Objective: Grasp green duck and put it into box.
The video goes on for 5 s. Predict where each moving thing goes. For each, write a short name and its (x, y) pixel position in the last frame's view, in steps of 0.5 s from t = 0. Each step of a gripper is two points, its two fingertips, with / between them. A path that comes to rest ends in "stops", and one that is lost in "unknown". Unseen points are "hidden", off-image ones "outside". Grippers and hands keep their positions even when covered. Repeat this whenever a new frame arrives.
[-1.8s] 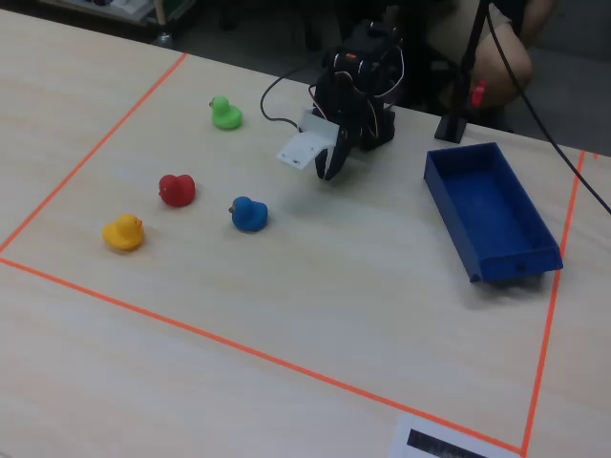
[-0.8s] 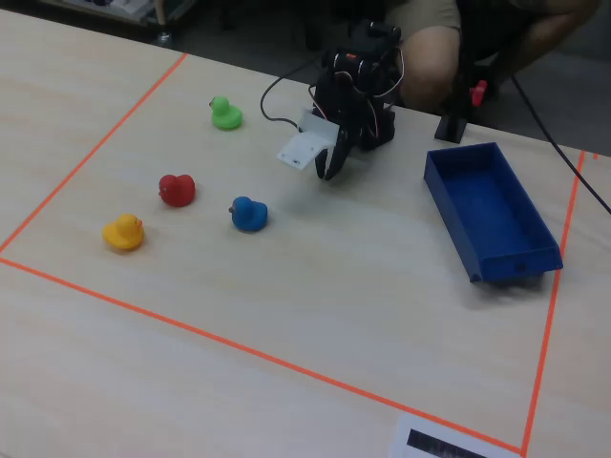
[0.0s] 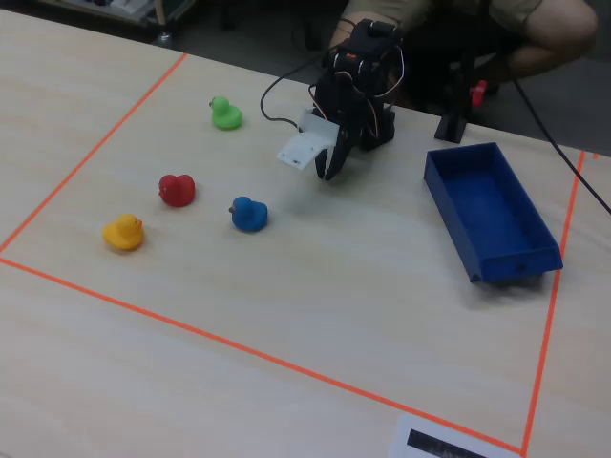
gripper: (324, 181)/(324, 181) (312, 178)/(322, 183) (238, 114)/(253, 133) (170, 71)/(170, 95) (160, 67)/(155, 91) (182, 52)/(175, 77) (214, 80)/(211, 105) (215, 84)/(213, 109) (227, 99)/(226, 124) (227, 110)/(227, 135) (225, 114)/(225, 133)

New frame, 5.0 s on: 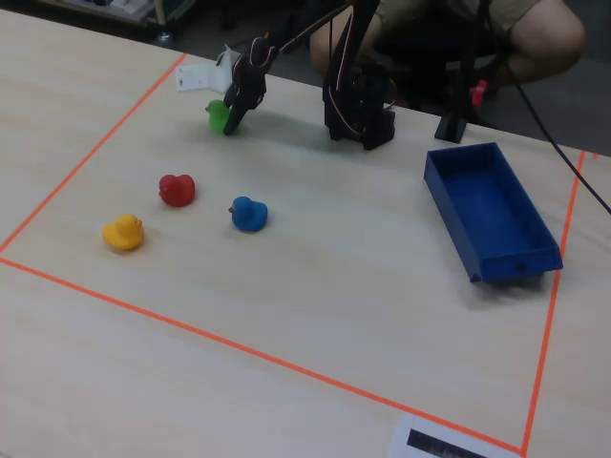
green rubber duck: (222, 117) (223, 109) (233, 85) (373, 130) (424, 142) (474, 155) (493, 172) (490, 190) (488, 205) stops
gripper: (225, 114)/(225, 133) (226, 112)/(226, 117) (227, 96)/(227, 99) (374, 137)/(379, 139) (447, 130)/(454, 130) (487, 146)/(495, 145) (488, 180)/(533, 173) (376, 163)/(386, 161) (334, 194)/(334, 194) (340, 185)/(340, 185) (340, 185)/(340, 185)

